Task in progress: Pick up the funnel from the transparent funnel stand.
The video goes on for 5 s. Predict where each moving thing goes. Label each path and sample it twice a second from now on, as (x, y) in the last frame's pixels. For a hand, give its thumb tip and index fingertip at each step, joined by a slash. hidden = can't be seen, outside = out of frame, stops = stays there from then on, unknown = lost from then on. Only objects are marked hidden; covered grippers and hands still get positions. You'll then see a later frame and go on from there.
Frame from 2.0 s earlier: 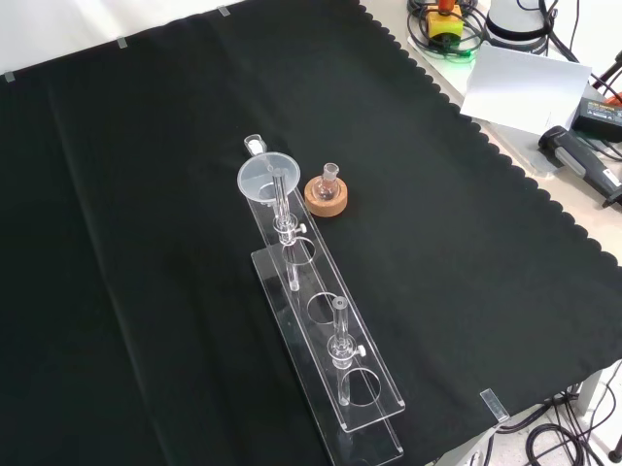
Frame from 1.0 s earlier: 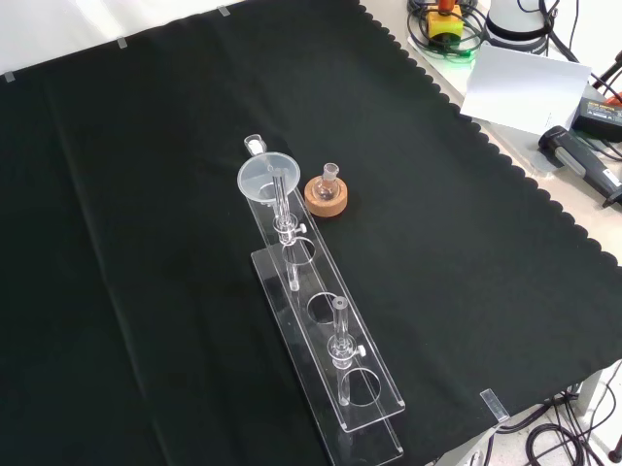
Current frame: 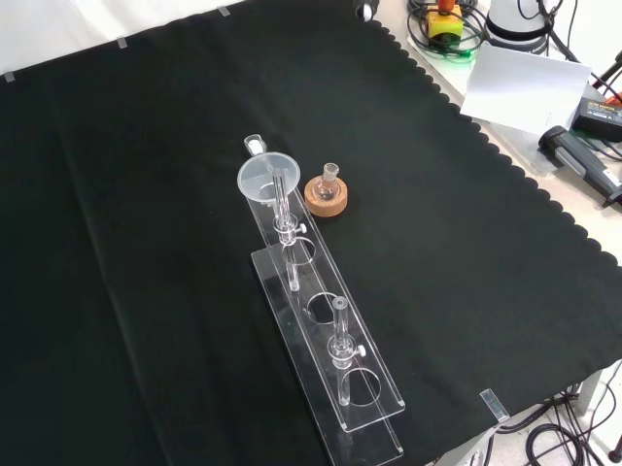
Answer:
five-fingered robot hand: (364, 17)/(247, 0) (357, 64)/(240, 40) (348, 102)/(233, 82) (334, 133)/(225, 119) (323, 160)/(220, 151) (327, 173)/(223, 166) (327, 183)/(223, 179) (328, 191)/(226, 189) stops

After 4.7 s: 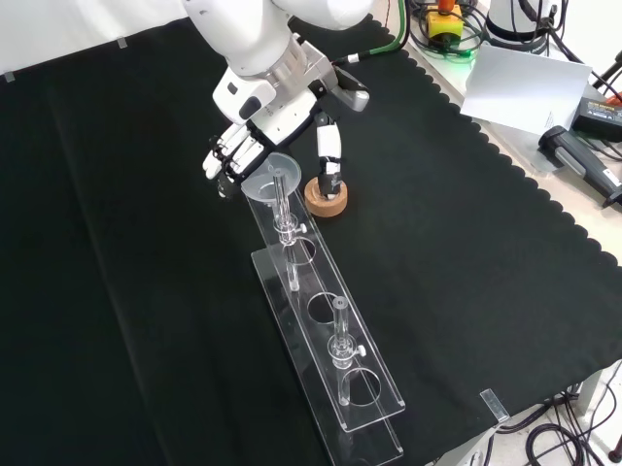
translucent plastic funnel: (271, 181) (273, 180) (275, 179) (275, 179) (274, 179) (273, 179) (278, 178) (280, 176) (280, 175) (280, 172) (279, 164)
five-fingered robot hand: (329, 196)/(228, 195) (323, 191)/(229, 190) (317, 186)/(229, 185) (314, 183)/(231, 182) (311, 181)/(234, 179) (308, 177)/(234, 176) (313, 179)/(233, 179) (315, 181)/(235, 181) (314, 182)/(237, 182) (313, 181)/(239, 180) (310, 171)/(237, 167)

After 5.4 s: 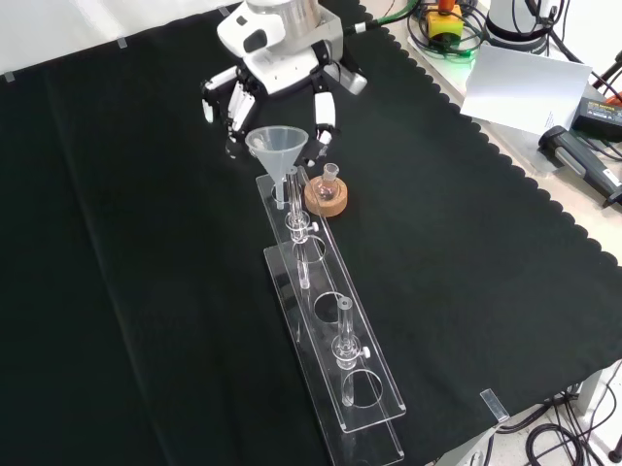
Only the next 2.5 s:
translucent plastic funnel: (277, 152) (277, 124) (281, 100) (286, 76) (293, 59) (299, 56)
five-fingered robot hand: (308, 161)/(234, 153) (306, 134)/(233, 125) (310, 111)/(237, 102) (314, 88)/(241, 78) (320, 71)/(250, 63) (326, 69)/(257, 61)

